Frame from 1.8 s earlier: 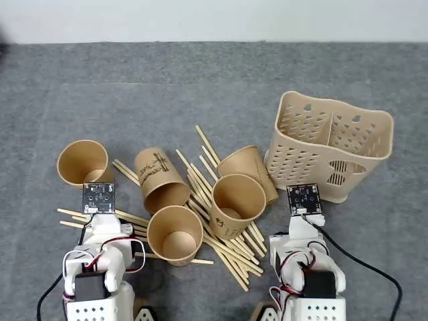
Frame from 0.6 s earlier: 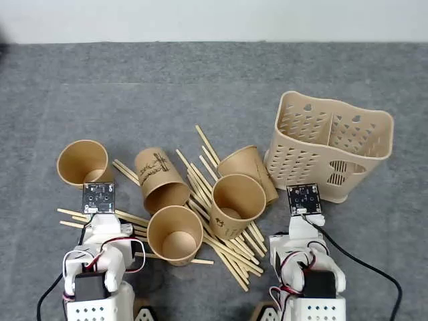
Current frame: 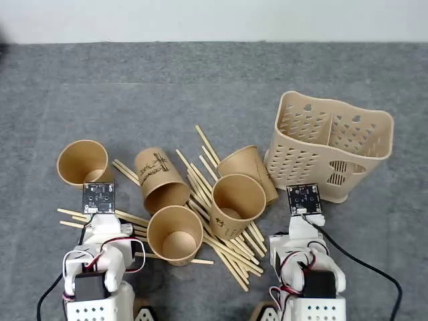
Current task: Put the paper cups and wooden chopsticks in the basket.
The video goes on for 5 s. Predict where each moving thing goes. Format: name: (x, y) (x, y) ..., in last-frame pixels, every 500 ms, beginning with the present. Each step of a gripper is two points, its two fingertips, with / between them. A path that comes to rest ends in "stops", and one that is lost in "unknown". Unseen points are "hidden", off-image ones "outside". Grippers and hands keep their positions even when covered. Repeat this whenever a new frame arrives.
brown paper cup: (237, 205) (237, 205) (237, 205) (237, 205) (237, 205) (237, 205) (238, 193) (252, 172) (341, 129) (361, 127) (359, 133)
left gripper: (103, 218)/(108, 218) (101, 217)/(107, 217) (95, 212)/(101, 211) (90, 206)/(95, 205) (88, 205)/(93, 203) (88, 205)/(93, 203) (88, 205)/(93, 204) (88, 206)/(93, 205) (88, 206)/(93, 205) (88, 206)/(93, 205) (75, 195)/(81, 194)
right gripper: (290, 224)/(296, 224) (289, 222)/(295, 222) (285, 214)/(294, 214) (281, 207)/(293, 207) (263, 205)/(281, 207) (252, 208)/(267, 210) (258, 192)/(267, 193) (281, 164)/(288, 164) (375, 128)/(385, 132) (383, 132)/(393, 136) (372, 151)/(385, 155)

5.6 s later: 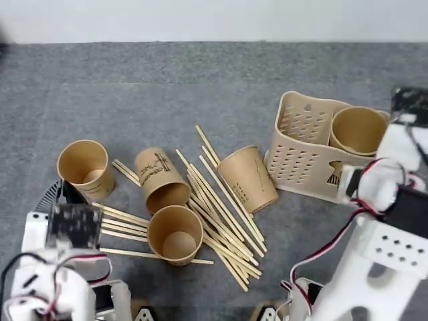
brown paper cup: (175, 235) (175, 235) (175, 235) (170, 225) (186, 194) (252, 154) (331, 125) (381, 122) (383, 129) (366, 133) (358, 135)
brown paper cup: (161, 181) (161, 181) (161, 181) (161, 180) hidden hidden hidden (152, 179) stops
left gripper: (60, 180)/(65, 180) (109, 195)/(124, 204) (143, 210)/(161, 222) (147, 211)/(156, 217) (163, 177)/(168, 180) (221, 126)/(228, 129) (301, 93)/(309, 95) (361, 96)/(367, 99) (367, 107)/(373, 111) (336, 67)/(364, 83) (265, 60)/(303, 81)
right gripper: (358, 174)/(377, 178) (340, 198)/(359, 201) (329, 214)/(348, 216) (333, 214)/(351, 217) (363, 215)/(380, 222) outside outside outside outside outside outside

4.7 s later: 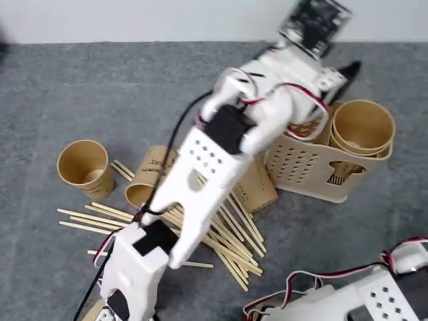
brown paper cup: (86, 169) (86, 169) (86, 169) (86, 169) (86, 169) (85, 166) (84, 163) (81, 160) (74, 157) (46, 153) (35, 152)
left gripper: (318, 39)/(360, 62) (230, 74)/(265, 94) (142, 110)/(170, 125) (55, 146)/(76, 156) (66, 158)/(91, 193) (71, 159)/(94, 189) (74, 158)/(95, 185) (75, 156)/(95, 182) (73, 153)/(90, 179) (58, 147)/(66, 179) (51, 144)/(57, 179)
right gripper: outside outside outside (317, 201)/(336, 201) (290, 206)/(309, 202) (259, 210)/(277, 202) (241, 210)/(259, 200) (232, 208)/(250, 198) (218, 206)/(235, 196) (180, 207)/(194, 195) (160, 202)/(170, 195)

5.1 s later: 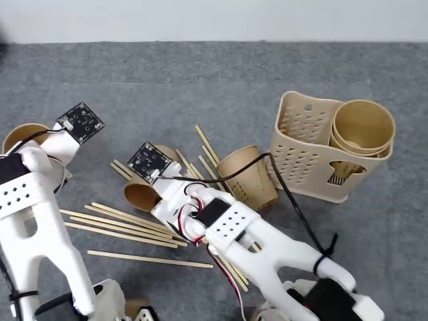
brown paper cup: (151, 178) (151, 181) (218, 120) (308, 115) (360, 130) (365, 133) (361, 130) (361, 130) (361, 130) (361, 130) hidden
brown paper cup: (35, 152) (32, 158) (33, 159) (33, 159) (34, 160) (35, 161) (42, 139) (95, 93) (210, 60) (307, 79) (360, 110)
left gripper: (51, 144)/(57, 179) (48, 150)/(54, 184) (49, 150)/(55, 185) (49, 150)/(55, 185) (50, 152)/(56, 186) (51, 153)/(57, 187) (60, 130)/(66, 164) (108, 89)/(121, 116) (213, 63)/(239, 87) (304, 82)/(329, 113) (340, 114)/(361, 138)
right gripper: (158, 201)/(167, 195) (171, 183)/(177, 179) (244, 120)/(251, 117) (333, 121)/(342, 119) (387, 138)/(395, 139) (392, 123)/(408, 126) (405, 129)/(419, 133) (420, 154)/(427, 159) outside outside outside

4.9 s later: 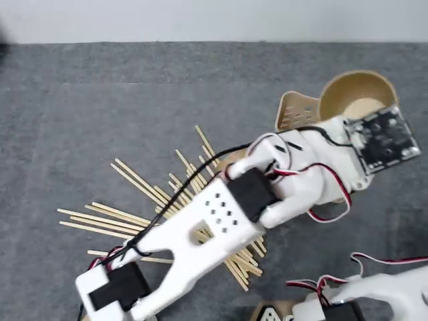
brown paper cup: (359, 108) (361, 115) (363, 122) stops
brown paper cup: (247, 179) (247, 179) (247, 179) (247, 179) (247, 179) (247, 179) (247, 179) (247, 179) (247, 179) (243, 178) (238, 178)
wooden chopstick: (225, 171) (225, 171) (225, 171) (225, 171) (225, 171) (225, 171) (225, 171) (225, 171) (224, 172) (220, 174) (217, 176)
left gripper: (348, 116)/(369, 141) (308, 103)/(329, 124) (269, 90)/(289, 106) (238, 97)/(257, 112) (220, 134)/(236, 151) (205, 145)/(221, 162) (163, 148)/(181, 160) (112, 150)/(135, 157) (72, 152)/(98, 154) (73, 154)/(99, 156) (74, 155)/(100, 158)
right gripper: outside outside outside outside outside outside outside outside (229, 187)/(265, 168) (226, 189)/(261, 171) (222, 188)/(256, 171)

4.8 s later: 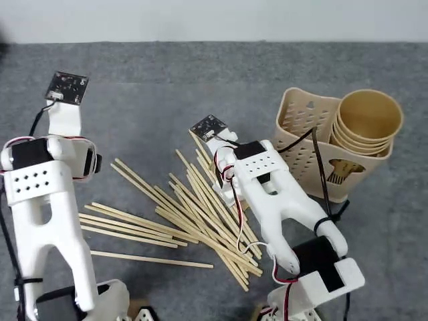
brown paper cup: (239, 178) (236, 177) (237, 155) (310, 104) (373, 88) (389, 92) (391, 87) (383, 96) (372, 117) (368, 123) (366, 127)
right gripper: (223, 189)/(257, 171) (220, 188)/(253, 170) (225, 169)/(257, 152) (281, 125)/(327, 114) (334, 101)/(396, 104) (352, 99)/(421, 109) (354, 95)/(421, 104) (353, 97)/(421, 116) (355, 102)/(426, 142) (360, 103)/(389, 118) (359, 112)/(366, 113)

